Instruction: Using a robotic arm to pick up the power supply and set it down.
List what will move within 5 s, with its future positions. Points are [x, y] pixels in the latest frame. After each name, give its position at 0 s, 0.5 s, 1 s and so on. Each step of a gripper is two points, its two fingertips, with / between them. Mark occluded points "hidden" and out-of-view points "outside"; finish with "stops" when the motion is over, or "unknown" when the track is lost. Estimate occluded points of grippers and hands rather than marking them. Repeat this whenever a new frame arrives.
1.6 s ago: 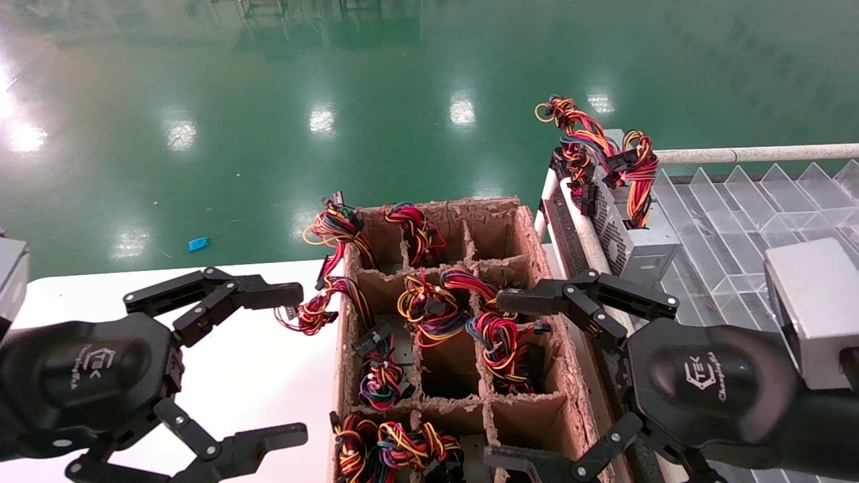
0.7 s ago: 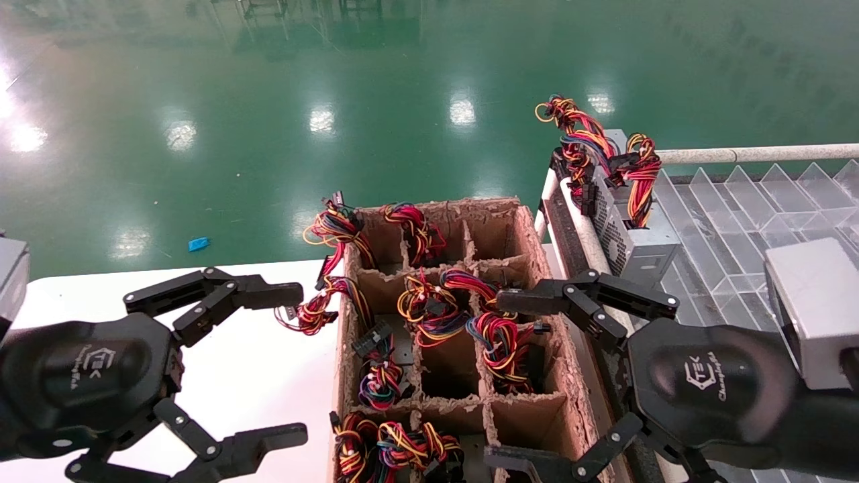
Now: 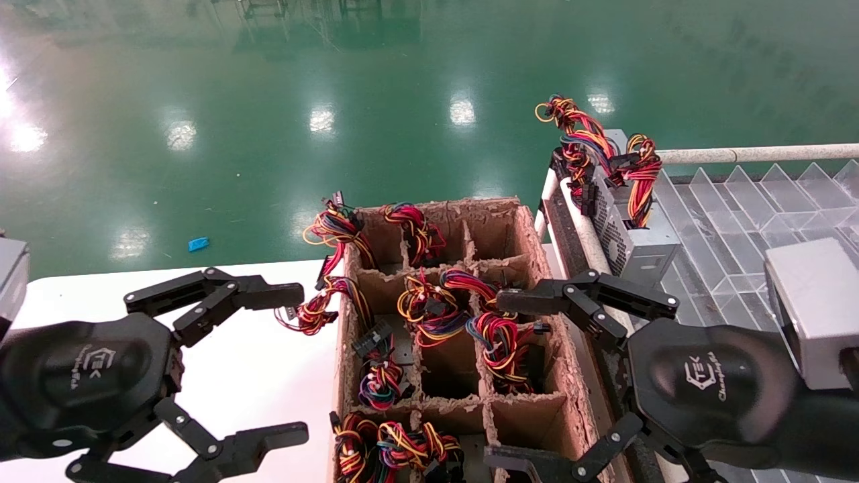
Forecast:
gray power supply with colored cables: [507, 360] [507, 360] [507, 360] [507, 360] [507, 360] [507, 360] [510, 361] [510, 352] [519, 313] [527, 247] [552, 173]
robot's left gripper: [302, 435]/[304, 300] [310, 424]/[310, 306] [323, 394]/[322, 326] [329, 368]/[328, 347] [329, 361]/[329, 354] stops
robot's right gripper: [498, 471]/[500, 345] [492, 418]/[503, 316] [487, 339]/[511, 278] [479, 356]/[503, 304] [475, 380]/[495, 334] [482, 379]/[493, 353] [488, 373]/[492, 365] [488, 343]/[490, 338] [496, 263]/[498, 257] [523, 149]/[525, 142] [566, 64]/[569, 57]

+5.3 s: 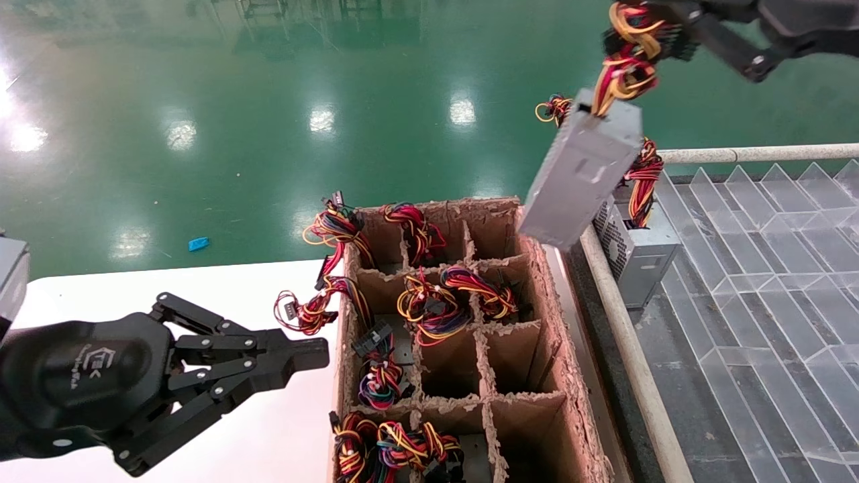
gray power supply with colored cables: [588, 150] [644, 192] [700, 233] [726, 269] [728, 287] [717, 298] [696, 296] [680, 286] [670, 279] stops
robot's right gripper: [614, 29]/[617, 21] [699, 25]/[702, 18] [774, 99]/[777, 92] [780, 183]/[783, 177] [788, 211]/[790, 206] [764, 236]/[766, 230] [710, 229]/[712, 224] [683, 219]/[685, 213] [663, 208]/[665, 203] [650, 216]/[652, 212] [649, 219]/[651, 213]

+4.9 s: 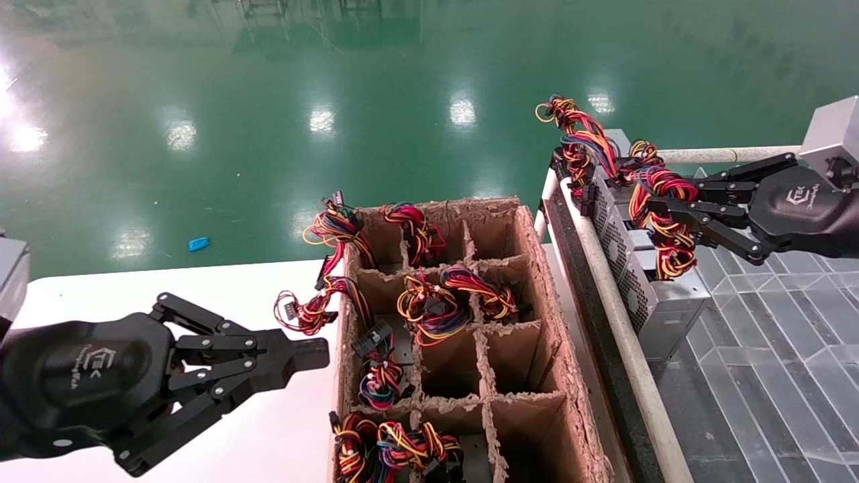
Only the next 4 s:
robot's left gripper: [329, 361]/[329, 354] [329, 361]/[329, 354] [329, 361]/[329, 354] [329, 361]/[329, 354] [329, 361]/[329, 354] [329, 361]/[329, 354] [329, 370]/[328, 345] [321, 399]/[320, 322] [307, 426]/[308, 304]
robot's right gripper: [649, 221]/[650, 216] [649, 199]/[656, 182] [641, 185]/[662, 136] [600, 243]/[622, 172] [561, 307]/[576, 223] [523, 389]/[531, 287] [497, 477]/[498, 348] stops

